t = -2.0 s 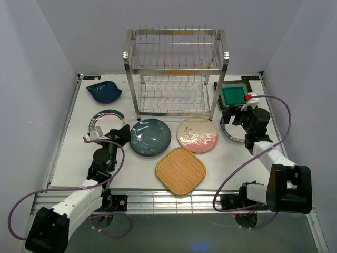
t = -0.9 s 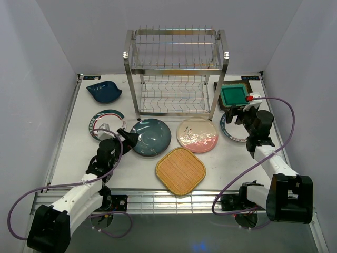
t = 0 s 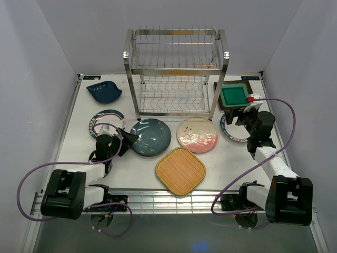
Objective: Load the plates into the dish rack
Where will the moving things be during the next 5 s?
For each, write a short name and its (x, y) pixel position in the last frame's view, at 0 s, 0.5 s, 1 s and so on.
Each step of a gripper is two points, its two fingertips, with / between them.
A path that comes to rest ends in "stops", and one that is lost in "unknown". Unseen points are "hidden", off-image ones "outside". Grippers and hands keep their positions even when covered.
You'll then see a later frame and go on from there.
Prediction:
teal round plate: (151, 138) (151, 138) (152, 137) (153, 137) (152, 137) (149, 139) (149, 141) (143, 136) (145, 126) (146, 109) (146, 86)
robot's left gripper: (130, 145)/(138, 137) (134, 142)/(140, 134) (137, 142)/(141, 136) (138, 142)/(139, 140) (138, 141)/(139, 140) (135, 143)/(135, 143) (134, 144)/(135, 144) (128, 139)/(128, 138) (128, 126)/(128, 126) (126, 107)/(127, 107) (123, 76)/(124, 76)

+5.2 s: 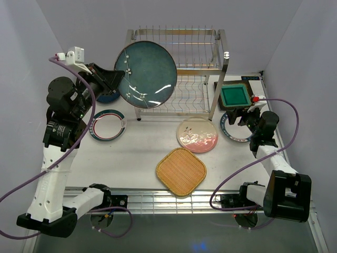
teal round plate: (145, 75) (141, 55) (137, 36) (136, 22) (151, 24) (157, 25) (147, 23) (141, 26) (139, 28) (140, 30) (142, 33)
robot's left gripper: (122, 71)/(123, 71) (118, 46)/(120, 46) (115, 31)/(116, 30) (111, 10)/(112, 9) (122, 10)/(123, 10) (146, 16)/(147, 16) (135, 11)/(137, 11) (133, 18)/(135, 18) (132, 21)/(133, 22) (133, 23)/(135, 24) (138, 28)/(140, 28)

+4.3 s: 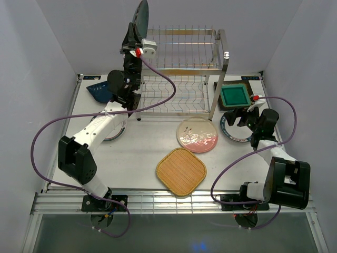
teal round plate: (140, 29) (141, 32) (143, 35) (143, 35) (140, 36) (137, 36) stops
robot's left gripper: (132, 23)/(134, 23) (138, 27)/(140, 28) (140, 28)/(142, 28) (141, 29)/(142, 29) (140, 28)/(143, 29) (133, 21)/(141, 22) (125, 17)/(141, 18) (95, 14)/(117, 8) (70, 35)/(91, 25) (92, 85)/(109, 75) (108, 123)/(122, 114)

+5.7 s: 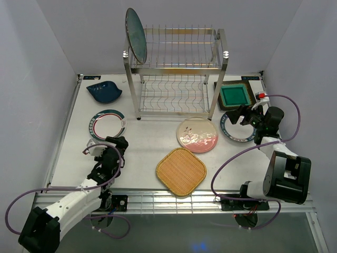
robot's left gripper: (114, 149)/(122, 137) (111, 145)/(115, 132) (110, 145)/(114, 132) (109, 145)/(111, 131) (110, 142)/(110, 129) (110, 141)/(109, 129) (108, 142)/(106, 131) (108, 141)/(106, 133) (108, 141)/(107, 137) (108, 140)/(108, 140) (106, 137)/(106, 137)

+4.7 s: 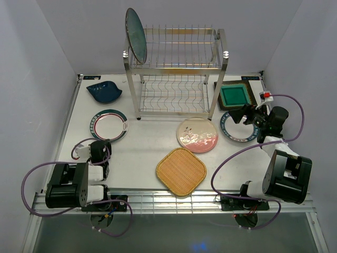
white plate with green and red rim: (109, 125) (107, 121) (100, 113) (97, 100) (89, 83) (78, 63) (76, 52) (110, 57) (139, 61) (130, 39) (124, 23)
robot's left gripper: (108, 140)/(108, 140) (103, 137)/(103, 137) (94, 130)/(94, 130) (88, 120)/(88, 120) (78, 104)/(78, 104) (58, 93)/(58, 93) (55, 73)/(55, 73) (83, 74)/(83, 74) (114, 74)/(114, 74) (109, 53)/(109, 53) (105, 41)/(105, 41)

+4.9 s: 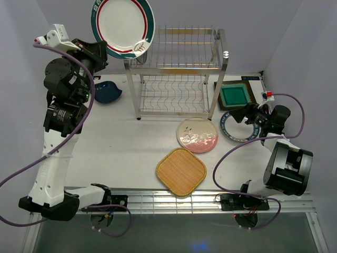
white plate with green and red rim: (123, 24) (133, 18) (144, 13) (152, 9) (153, 11) (148, 13) (154, 22) (152, 29) (145, 28) (143, 28) (145, 30)
robot's left gripper: (104, 41)/(104, 41) (116, 37)/(117, 37) (130, 27)/(130, 27) (139, 23)/(139, 23) (144, 24)/(144, 24) (142, 27)/(142, 27) (148, 35)/(148, 35) (145, 39)/(145, 39) (138, 38)/(138, 38) (137, 36)/(137, 36) (142, 39)/(142, 39)

